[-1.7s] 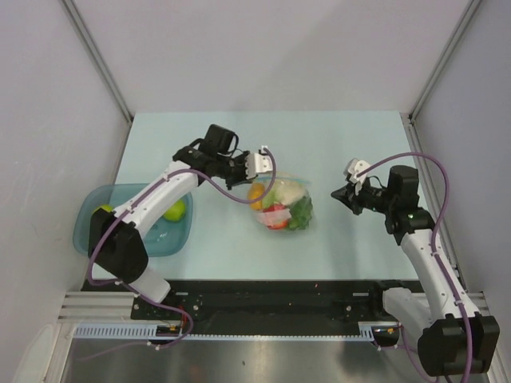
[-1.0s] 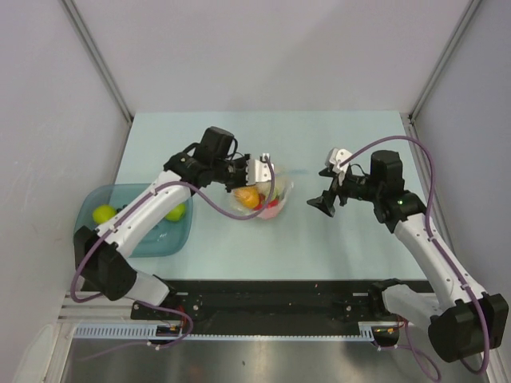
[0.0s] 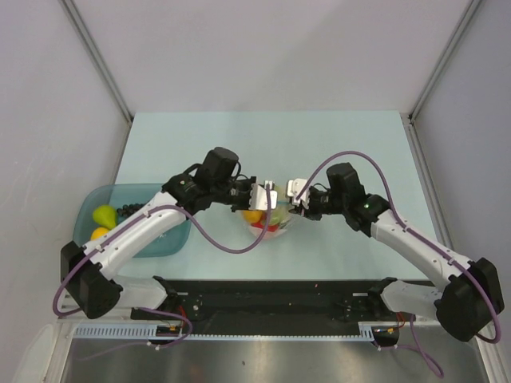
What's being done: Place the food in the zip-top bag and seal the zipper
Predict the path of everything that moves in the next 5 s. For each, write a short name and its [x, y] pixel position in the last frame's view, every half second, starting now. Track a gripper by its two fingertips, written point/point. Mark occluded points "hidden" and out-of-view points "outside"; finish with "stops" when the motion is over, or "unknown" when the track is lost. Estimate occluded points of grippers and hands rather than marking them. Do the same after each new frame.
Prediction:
clear zip-top bag with blue zipper: [270, 212] [274, 212] [280, 216] [286, 222] [289, 226] [290, 228] [291, 232] [292, 238] [290, 245] [284, 230] [289, 224]
orange fruit: [252, 212] [258, 213] [264, 218] [271, 226] [274, 229] [274, 231] [273, 233] [271, 237] [267, 240] [268, 214] [271, 213]
red tomato: [267, 224] [273, 226] [281, 231] [290, 237] [294, 241] [296, 243] [295, 248] [292, 254] [288, 261] [284, 231] [290, 236]
green and white lettuce: [279, 206] [279, 205] [284, 208] [293, 216] [296, 219] [298, 222] [299, 227] [301, 236] [296, 249] [278, 248] [285, 244]
robot's left gripper: [265, 201]/[265, 201] [254, 202]/[254, 202] [240, 198]/[240, 198] [229, 197]/[229, 197] [229, 190]/[231, 212] [242, 201]/[244, 222] [265, 206]/[267, 223] [270, 221]/[270, 225] [267, 227]/[267, 227] [272, 201]/[272, 201] [265, 196]/[265, 197]
robot's right gripper: [289, 210]/[290, 204] [293, 205]/[293, 205] [301, 204]/[301, 204] [305, 208]/[305, 208] [300, 222]/[300, 222] [303, 213]/[303, 213] [304, 212]/[304, 212] [303, 217]/[303, 217] [301, 225]/[301, 225] [301, 203]/[301, 203] [304, 197]/[304, 197]

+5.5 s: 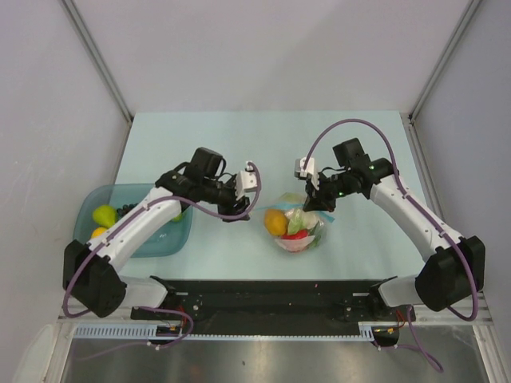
clear zip-top bag with blue zipper: [295, 223] [295, 223] [302, 220] [306, 217] [304, 216] [307, 220] stops
orange fruit: [275, 222] [276, 222] [286, 217] [291, 215] [291, 213] [295, 214] stops
red tomato: [295, 237] [295, 237] [301, 236] [306, 235] [305, 233] [308, 234] stops
green and white lettuce: [303, 217] [303, 217] [309, 212] [312, 209] [312, 208] [314, 216] stops
robot's left gripper: [248, 205]/[250, 218] [250, 207]/[251, 216] [261, 197]/[264, 210] [273, 203]/[275, 215] [279, 205]/[279, 205] [284, 205]/[284, 205] [286, 208]/[286, 208] [285, 207]/[285, 207] [280, 203]/[281, 206] [283, 192]/[285, 206] [288, 196]/[289, 201]
robot's right gripper: [304, 209]/[304, 209] [305, 208]/[305, 208] [318, 206]/[318, 206] [323, 204]/[323, 204] [325, 211]/[326, 201] [299, 200]/[299, 181] [285, 205]/[283, 193] [283, 202]/[283, 202] [290, 200]/[290, 200] stops

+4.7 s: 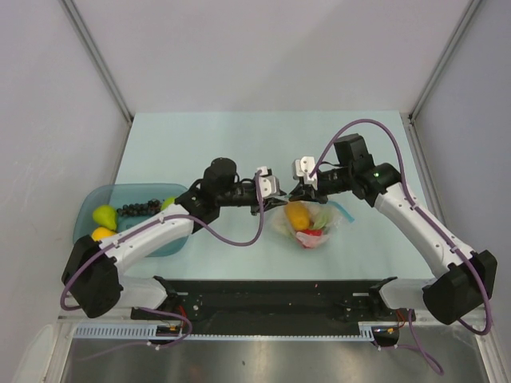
orange fruit: [297, 215] [299, 215] [307, 213] [309, 213] [301, 216] [299, 215] [296, 213] [308, 211] [298, 215] [295, 213] [293, 211]
robot's left gripper: [287, 196]/[288, 202] [289, 200]/[289, 200] [275, 189]/[275, 189] [278, 187]/[280, 202] [294, 195]/[294, 200] [294, 198]/[294, 198] [287, 195]/[287, 195] [273, 179]/[274, 182] [293, 185]/[293, 200] [294, 196]/[294, 196] [284, 191]/[284, 191]
robot's right gripper: [289, 197]/[289, 197] [288, 198]/[288, 198] [306, 195]/[306, 195] [301, 194]/[301, 194] [294, 197]/[294, 197] [294, 197]/[294, 197] [295, 197]/[295, 197] [313, 197]/[313, 197] [298, 197]/[298, 197] [294, 197]/[294, 197] [301, 193]/[301, 193]

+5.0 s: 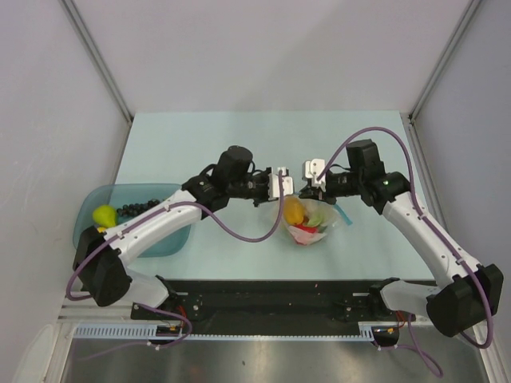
clear zip-top bag with blue zipper: [307, 219] [306, 213] [301, 212] [296, 215] [299, 219] stops
orange fruit: [293, 211] [288, 210] [284, 211] [276, 213] stops
red tomato: [304, 232] [303, 230] [299, 229] [293, 231] [294, 232] stops
robot's left gripper: [285, 191]/[285, 191] [266, 190]/[266, 190] [252, 189]/[252, 189] [278, 171]/[282, 196] [306, 202]/[306, 205] [302, 203]/[302, 203] [304, 203]/[304, 203] [317, 189]/[317, 203] [325, 200]/[325, 201] [314, 201]/[314, 201] [287, 198]/[287, 198]
robot's right gripper: [301, 194]/[301, 194] [324, 197]/[324, 197] [336, 200]/[336, 200] [321, 202]/[321, 202] [318, 199]/[319, 199] [330, 207]/[333, 193] [327, 206]/[327, 203] [327, 203]/[327, 203] [327, 202]/[327, 202] [331, 203]/[331, 203] [337, 205]/[337, 205]

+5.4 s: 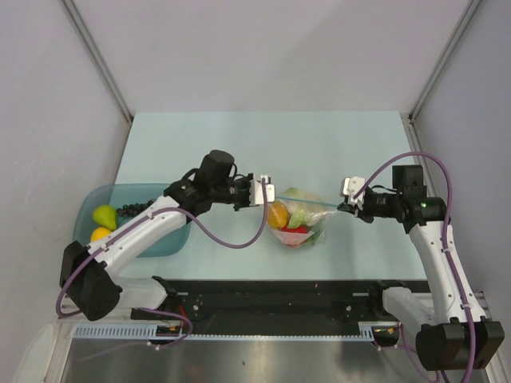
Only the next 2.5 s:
clear zip-top bag with blue zipper: [299, 217] [297, 219] [290, 230] [289, 221] [290, 211] [291, 210]
orange fruit: [277, 215] [276, 218] [269, 227] [271, 211] [276, 198] [276, 197]
red tomato: [294, 234] [294, 235] [287, 249] [289, 226] [295, 210] [296, 208]
green and white lettuce: [303, 215] [301, 216] [297, 229] [288, 238] [289, 230] [290, 229]
robot's left gripper: [265, 196]/[265, 196] [254, 198]/[254, 198] [249, 204]/[249, 204] [254, 191]/[254, 191] [248, 163]/[260, 183] [212, 86]/[236, 99]
robot's right gripper: [339, 207]/[339, 207] [339, 207]/[339, 207] [335, 215]/[335, 215] [325, 195]/[325, 195] [317, 176]/[326, 159] [353, 125]/[374, 119]

